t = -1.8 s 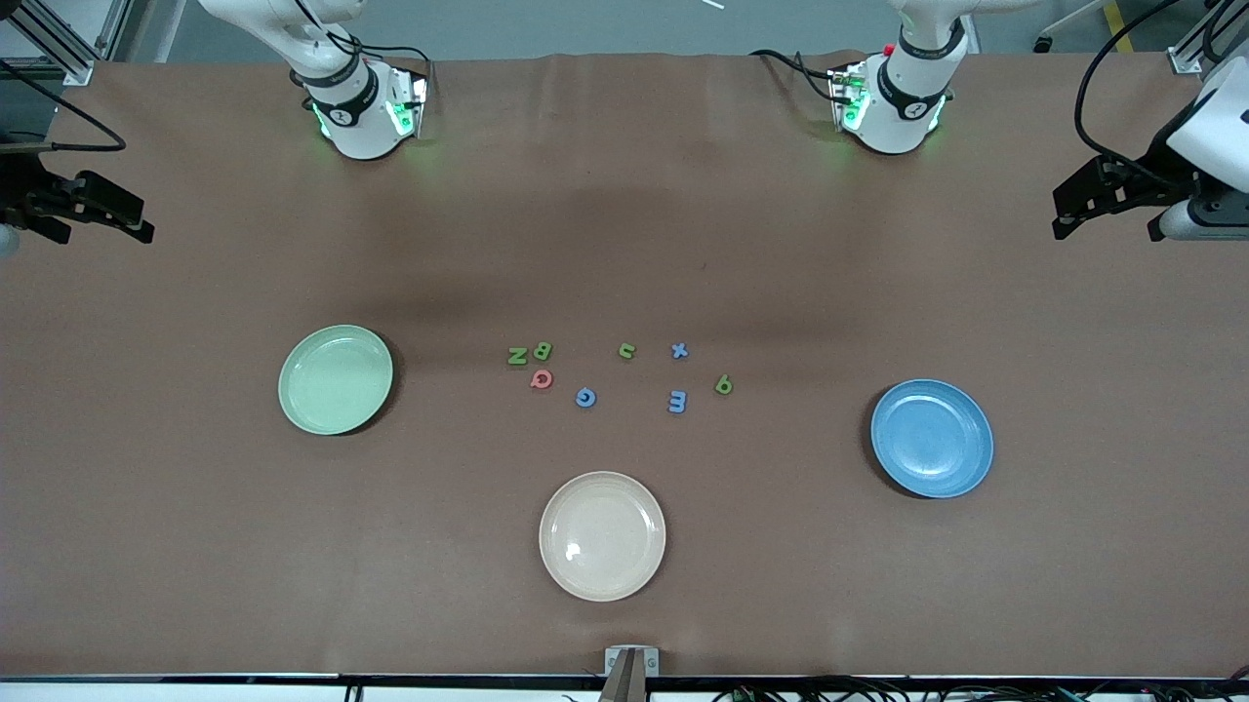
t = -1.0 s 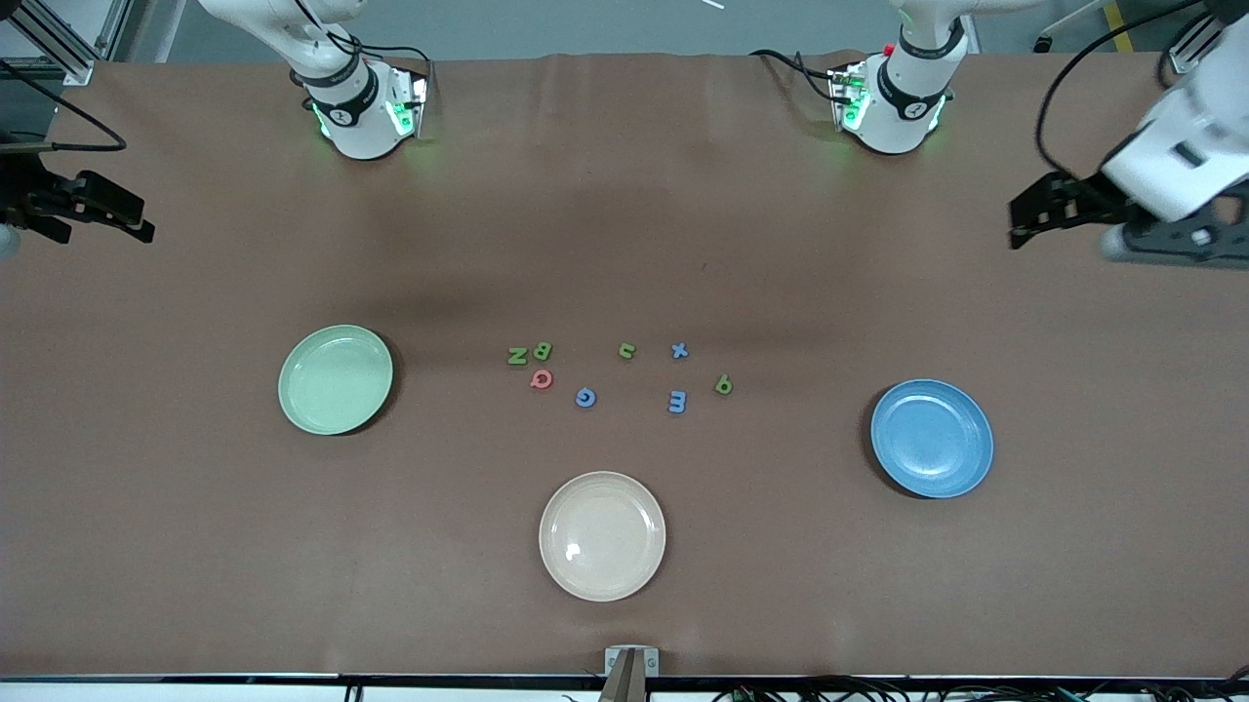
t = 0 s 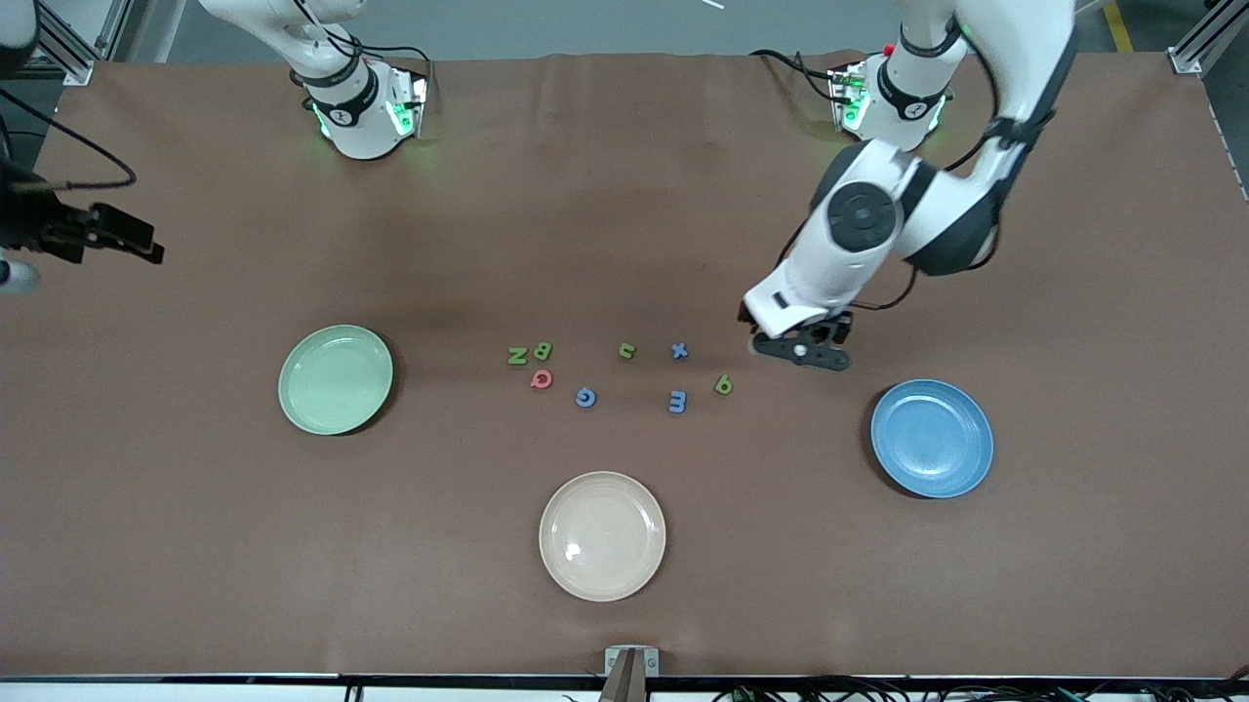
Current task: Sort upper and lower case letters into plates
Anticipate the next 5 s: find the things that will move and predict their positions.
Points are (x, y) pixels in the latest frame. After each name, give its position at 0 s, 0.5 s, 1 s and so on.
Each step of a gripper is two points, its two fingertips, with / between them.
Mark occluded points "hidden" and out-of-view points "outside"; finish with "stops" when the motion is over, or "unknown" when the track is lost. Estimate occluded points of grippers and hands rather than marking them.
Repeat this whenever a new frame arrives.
green letter p: (724, 386) (724, 386) hidden hidden hidden hidden hidden hidden hidden (960, 429) (960, 429)
robot's left gripper: (752, 331)/(808, 343) (715, 361)/(759, 372) (713, 375)/(750, 385) (709, 383)/(740, 391) (713, 385)/(731, 389) (769, 424)/(784, 426) (917, 438)/(934, 437) (958, 430)/(975, 428) (918, 435)/(968, 432) (771, 415)/(823, 408) (673, 398)/(709, 389)
robot's right gripper: (88, 260)/(161, 260) (133, 317)/(198, 322) (318, 344)/(378, 358) (479, 369)/(529, 388) (521, 375)/(566, 395) (527, 374)/(571, 394) (541, 372)/(584, 393) (552, 368)/(594, 389) (563, 373)/(601, 393) (568, 385)/(600, 403) (579, 393)/(599, 404)

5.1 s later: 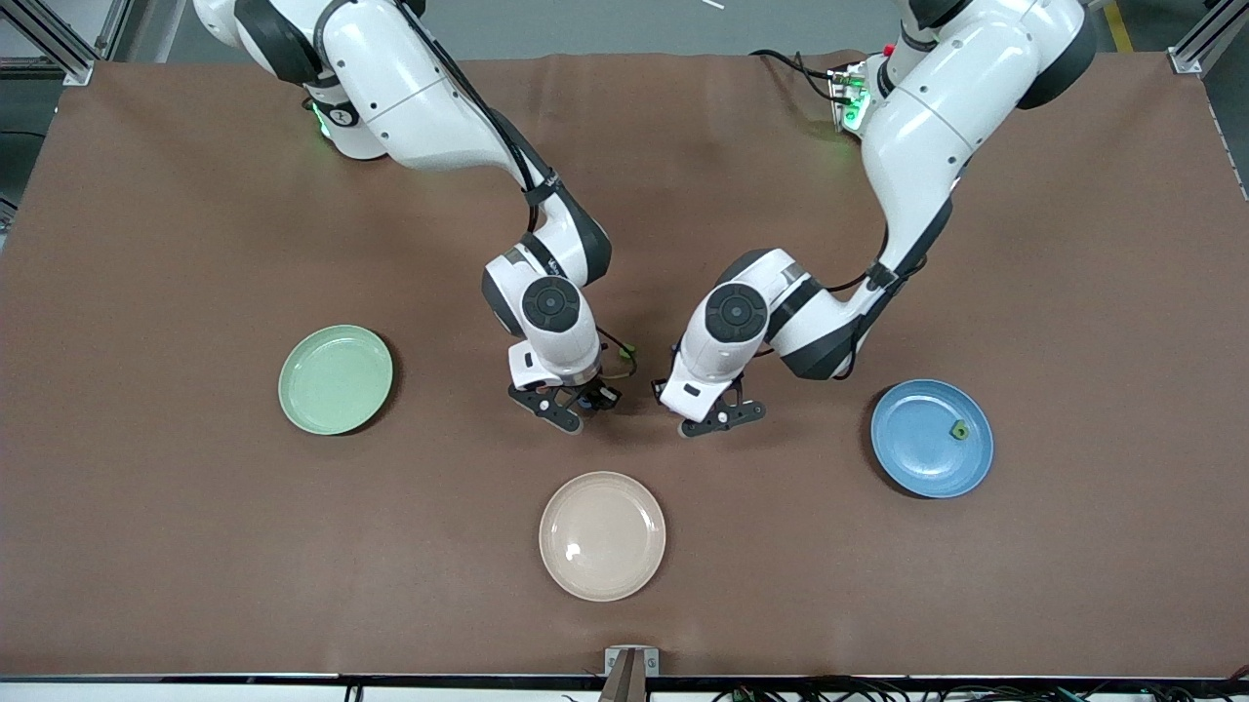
blue letter G: (586, 398) hidden hidden hidden (341, 363) hidden (341, 363) stops
robot's left gripper: (670, 401)/(703, 392) (663, 403)/(694, 395) (669, 405)/(688, 400) (705, 426)/(718, 420) (819, 446)/(833, 438) (906, 445)/(919, 436) (904, 445)/(936, 424) (792, 420)/(836, 393) (668, 371)/(708, 352) (668, 357)/(701, 343) (670, 357)/(695, 346)
robot's right gripper: (582, 395)/(598, 404) (526, 414)/(543, 422) (398, 403)/(417, 409) (343, 364)/(361, 367) (327, 358)/(345, 361) (361, 360)/(409, 371) (467, 346)/(513, 365) (512, 357)/(555, 376) (531, 372)/(567, 389) (534, 371)/(565, 385) (537, 373)/(554, 380)

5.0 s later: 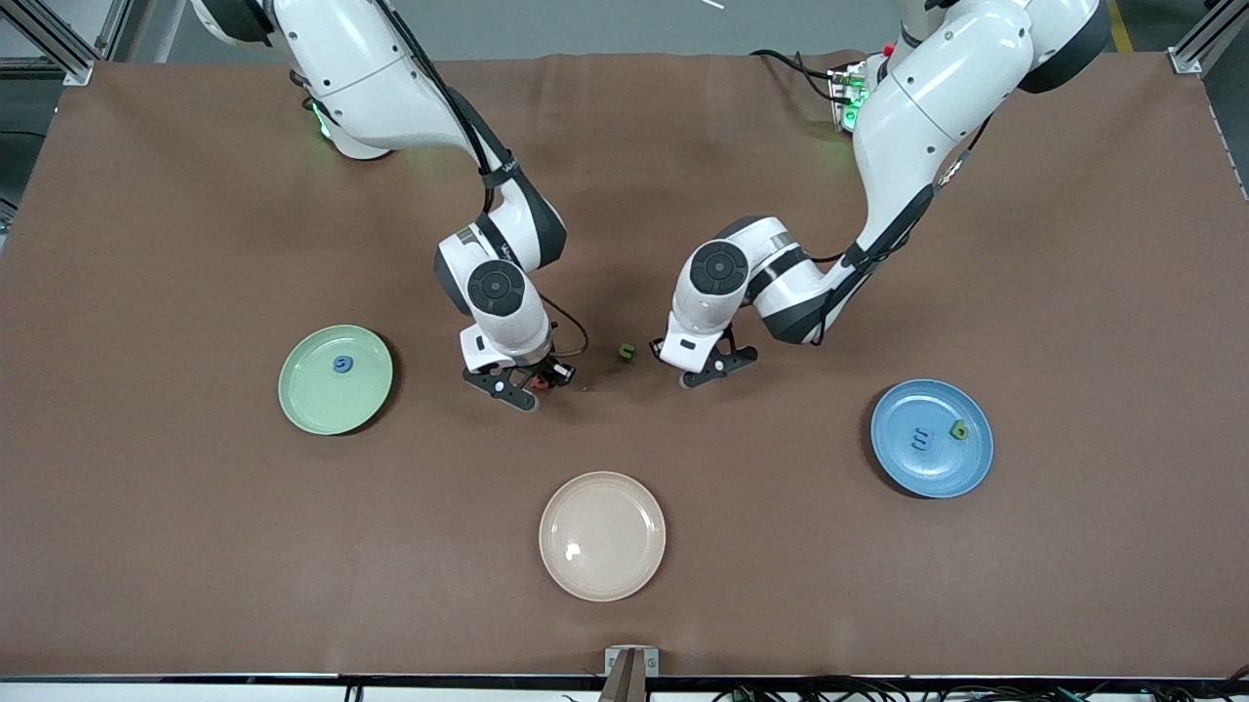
red letter Q: (541, 378) (482, 390) (367, 369) (359, 369) (351, 369) (360, 372) stops
robot's left gripper: (670, 357)/(695, 346) (677, 359)/(689, 353) (751, 424)/(762, 415) (867, 460)/(878, 451) (926, 444)/(940, 435) (865, 435)/(906, 410) (733, 386)/(775, 359) (653, 355)/(685, 325) (626, 364)/(646, 333) (622, 364)/(639, 334) (621, 353)/(630, 340)
robot's right gripper: (537, 373)/(554, 380) (478, 379)/(496, 388) (365, 361)/(384, 366) (353, 357)/(371, 361) (347, 363)/(364, 367) (352, 365)/(370, 369) (345, 357)/(392, 369) (435, 347)/(480, 365) (474, 344)/(517, 363) (496, 355)/(541, 369) (495, 355)/(541, 365)

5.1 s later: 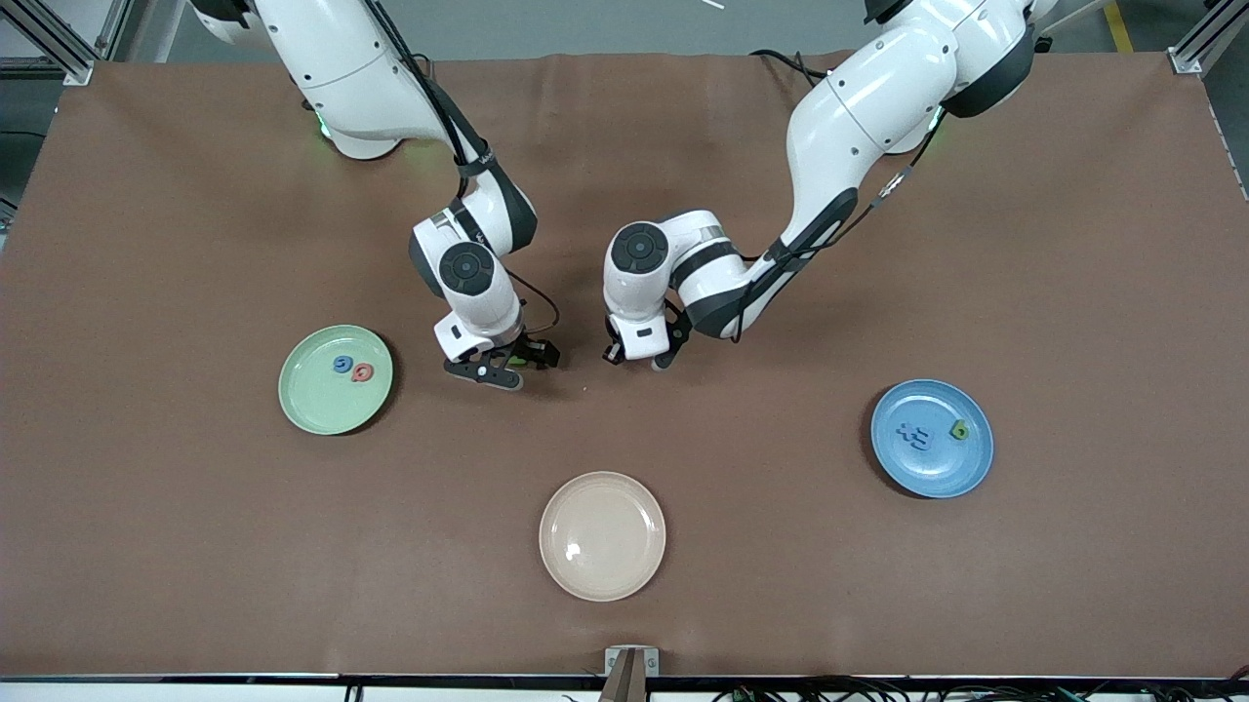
green letter N: (517, 355) (513, 355) (512, 355) (500, 358) (435, 377) (310, 381) (297, 380) (307, 385) stops
robot's left gripper: (622, 354)/(629, 342) (641, 392)/(648, 380) (736, 452)/(746, 440) (843, 475)/(857, 465) (910, 480)/(924, 473) (933, 474)/(948, 468) (934, 470)/(949, 463) (928, 467)/(944, 460) (928, 478)/(979, 459) (1011, 455)/(1089, 446) (1034, 372)/(1114, 362)
robot's right gripper: (495, 354)/(541, 365) (489, 346)/(535, 356) (492, 348)/(531, 356) (498, 353)/(517, 358) (429, 372)/(450, 376) (298, 373)/(321, 374) (284, 376)/(306, 376) (299, 380)/(319, 380) (287, 378)/(328, 379) (362, 366)/(411, 377) (461, 355)/(507, 374)

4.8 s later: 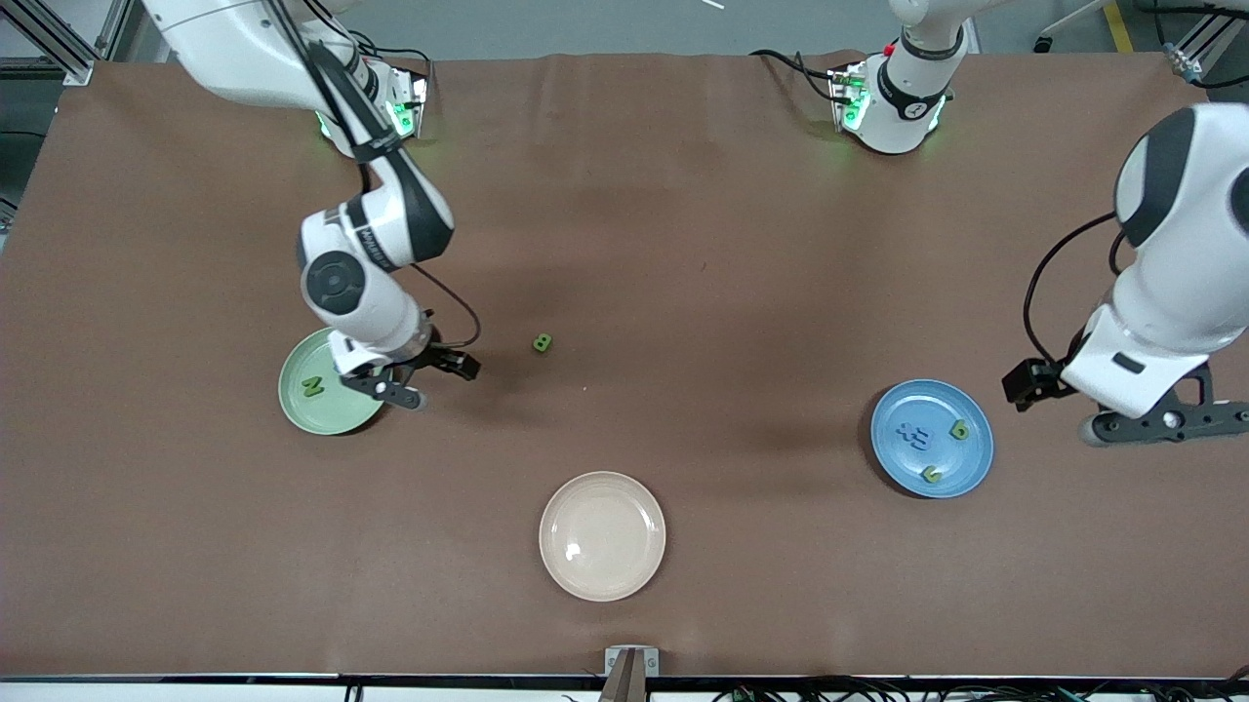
green letter B: (543, 343) (543, 343) hidden hidden (539, 345) hidden hidden hidden hidden (344, 394) (347, 394)
robot's left gripper: (1022, 404)/(1104, 396) (1055, 340)/(1140, 331) (1064, 290)/(1151, 287) (1049, 249)/(1130, 246) (1032, 254)/(1112, 253) (1031, 256)/(1111, 255) (1023, 255)/(1104, 255) (1026, 253)/(1107, 253) (1025, 258)/(1106, 257) stops
robot's right gripper: (423, 359)/(470, 374) (495, 356)/(539, 377) (518, 340)/(560, 363) (526, 338)/(555, 353) (536, 338)/(552, 345) (527, 346)/(539, 352) (402, 377)/(415, 382) (320, 391)/(334, 394) (334, 390)/(347, 393) (337, 388)/(350, 391) (322, 386)/(355, 394)

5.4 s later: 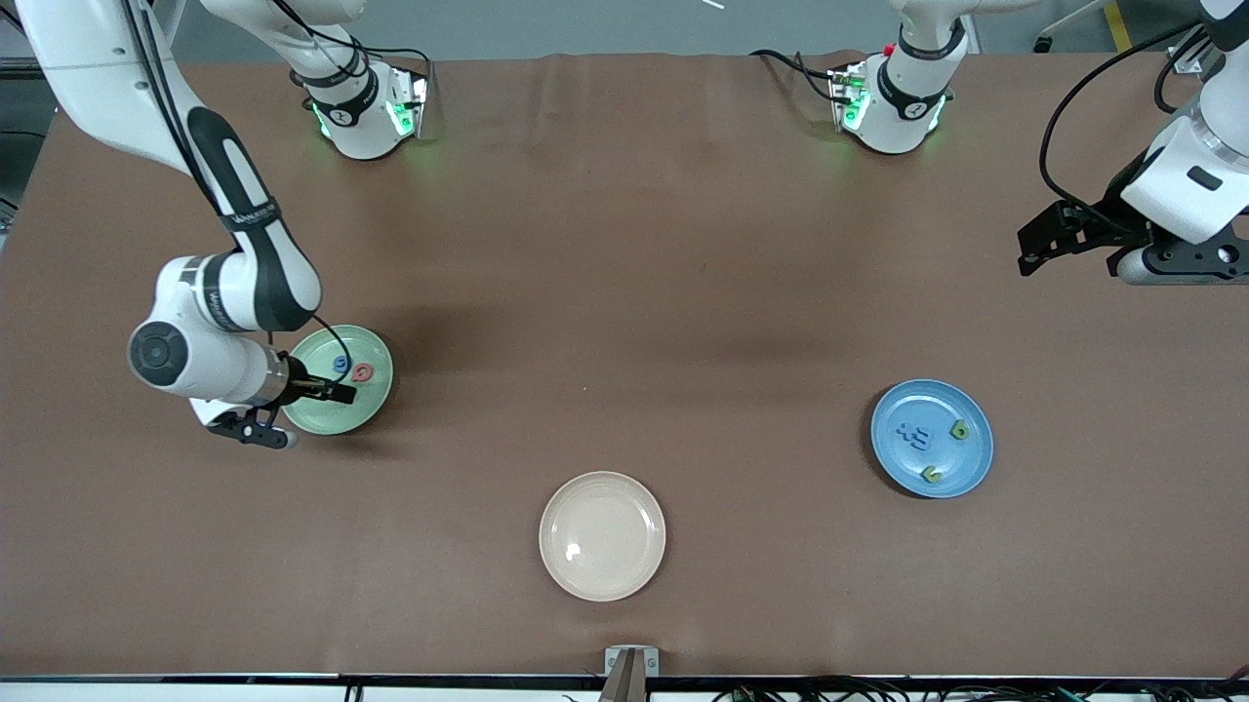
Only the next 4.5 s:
robot's right gripper: (302, 385)/(350, 396) (204, 365)/(260, 369) (130, 344)/(196, 347) (102, 344)/(172, 348) (120, 342)/(190, 343) (121, 341)/(194, 336) (105, 297)/(180, 293) (103, 245)/(180, 241) (101, 219)/(178, 215) (93, 197)/(171, 193)

